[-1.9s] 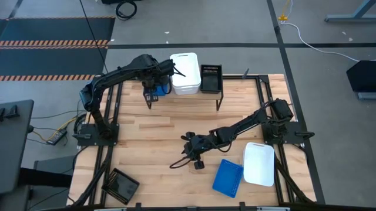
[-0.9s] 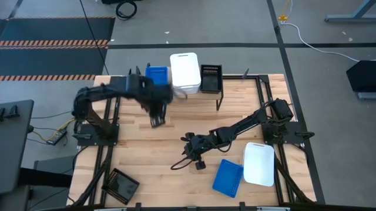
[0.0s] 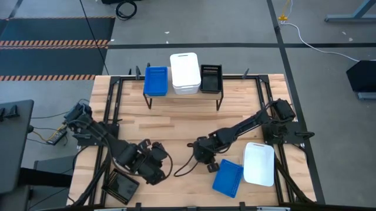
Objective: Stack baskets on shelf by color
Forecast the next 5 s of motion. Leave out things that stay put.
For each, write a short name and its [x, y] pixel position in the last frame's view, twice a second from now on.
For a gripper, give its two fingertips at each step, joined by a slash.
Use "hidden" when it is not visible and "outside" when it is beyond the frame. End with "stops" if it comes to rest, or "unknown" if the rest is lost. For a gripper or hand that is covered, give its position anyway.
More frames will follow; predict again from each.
white plastic basket: [258, 164] [258, 164] [258, 164] [258, 164] [258, 164] [258, 163] [257, 159] [257, 159] [258, 159] [258, 151] [236, 134]
robot's left gripper: [161, 160]/[162, 162] [163, 165]/[163, 167] [163, 167]/[164, 168] [161, 170]/[161, 172] [157, 171]/[158, 173] [158, 170]/[158, 172] stops
robot's right gripper: [202, 163]/[201, 160] [218, 157]/[217, 152] [244, 161]/[244, 157] [252, 183]/[252, 179] [258, 193]/[260, 188] [258, 192]/[259, 187] [258, 183]/[259, 178] [258, 184]/[259, 177] [259, 181]/[261, 176] [260, 173]/[260, 173] [240, 155]/[240, 155]

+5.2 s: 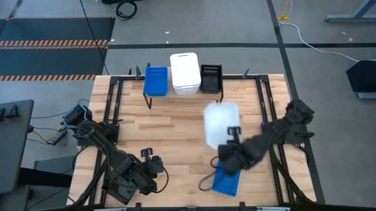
white plastic basket: [222, 126] [207, 94] [191, 63] [185, 58] [185, 58] [184, 63] [185, 63] [185, 65] [185, 69] stops
robot's left gripper: [159, 169]/[160, 171] [161, 167]/[161, 169] [169, 162]/[170, 164] [188, 142]/[189, 143] [188, 131]/[188, 132] [186, 122]/[187, 123] [183, 117]/[183, 118] stops
robot's right gripper: [228, 146]/[228, 146] [208, 112]/[208, 112] [194, 85]/[194, 85] [190, 81]/[190, 81] [192, 79]/[192, 78] [191, 82]/[191, 78] [191, 81]/[191, 81] [191, 83]/[191, 83] [192, 86]/[191, 84] [191, 80]/[191, 76] [205, 74]/[206, 70]

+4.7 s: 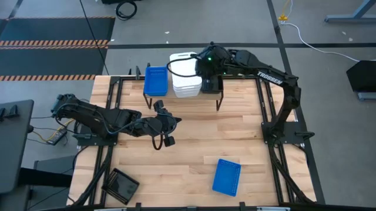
black perforated basket: [120, 186] [120, 186] [120, 186] [120, 186] [120, 186] [120, 186] [120, 186] [120, 186] [120, 186] [120, 185] [129, 171]
robot's left gripper: [181, 119]/[182, 119] [181, 119]/[181, 120] [181, 120]/[181, 120] [181, 120]/[181, 120] [181, 121]/[181, 122] [158, 150]/[159, 153] [136, 178]/[138, 179] [137, 195]/[139, 196] [132, 195]/[136, 197] [131, 192]/[137, 195] [138, 181]/[138, 181]
robot's right gripper: [199, 72]/[200, 68] [204, 76]/[204, 72] [198, 79]/[199, 76] [202, 80]/[202, 76] [210, 106]/[211, 102] [203, 144]/[202, 140] [206, 156]/[205, 153] [205, 157]/[204, 153] [205, 155]/[203, 151] stops

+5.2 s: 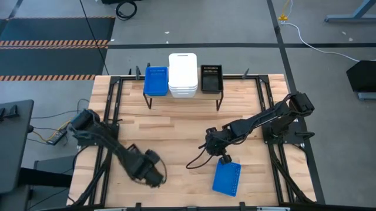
black perforated basket: [135, 162] [158, 126] [182, 95] [199, 78] [203, 90] [201, 120] [198, 144] [197, 156] [199, 158] [202, 156] [202, 152]
robot's left gripper: [145, 171]/[145, 171] [164, 142]/[164, 142] [189, 108]/[189, 108] [205, 95]/[205, 95] [200, 104]/[200, 104] [188, 132]/[188, 132] [181, 151]/[181, 151] [178, 159]/[178, 159] [179, 159]/[179, 159] [186, 156]/[183, 157] [194, 139]/[185, 144]
robot's right gripper: [212, 154]/[210, 150] [221, 160]/[220, 157] [224, 165]/[224, 162] [223, 166]/[223, 162] [221, 147]/[221, 143] [229, 136]/[229, 132] [228, 144]/[226, 139] [220, 158]/[216, 150] [218, 170]/[212, 163] [213, 166]/[212, 166] [211, 164]/[211, 164]

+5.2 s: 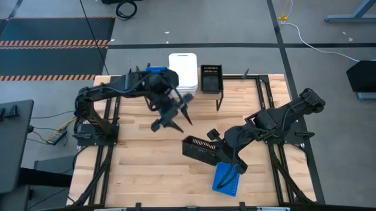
black perforated basket: [201, 151] [207, 111] [212, 83] [213, 76] [212, 74] [211, 77] stops
robot's left gripper: [192, 125]/[184, 132] [184, 94]/[183, 102] [170, 90]/[170, 97] [168, 91]/[168, 97] [165, 92]/[165, 98] [165, 92]/[166, 98] [165, 92]/[166, 98] [165, 92]/[166, 98] [165, 93]/[166, 99] [165, 93]/[165, 99] [167, 95]/[168, 101]
robot's right gripper: [212, 164]/[212, 164] [213, 118]/[213, 118] [215, 93]/[215, 93] [212, 88]/[212, 88] [210, 88]/[210, 87] [210, 90]/[212, 84] [210, 90]/[212, 84] [211, 87]/[211, 86] [211, 87]/[212, 83] [209, 90]/[210, 86] [218, 104]/[218, 99]

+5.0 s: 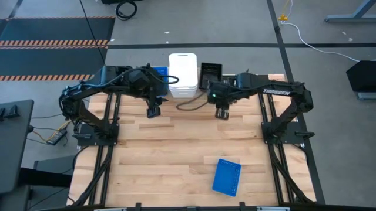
blue perforated basket: [227, 178] [227, 178] [227, 178] [227, 178] [224, 180] [218, 173] [201, 160] [186, 148] stops
robot's left gripper: [167, 95]/[168, 101] [180, 135]/[179, 141] [183, 165]/[180, 171] [179, 166]/[177, 172] [178, 166]/[176, 172] [178, 166]/[176, 172] [175, 176]/[171, 182] [176, 165]/[173, 169] [177, 159]/[173, 165] [178, 152]/[175, 158] [175, 161]/[175, 161]
robot's right gripper: [218, 104]/[218, 99] [233, 142]/[234, 137] [231, 164]/[232, 160] [233, 166]/[234, 162] [232, 169]/[233, 165] [227, 164]/[227, 162] [210, 142]/[210, 142] [191, 139]/[192, 138] [192, 138]/[192, 137] [192, 139]/[192, 138] [186, 139]/[187, 137]

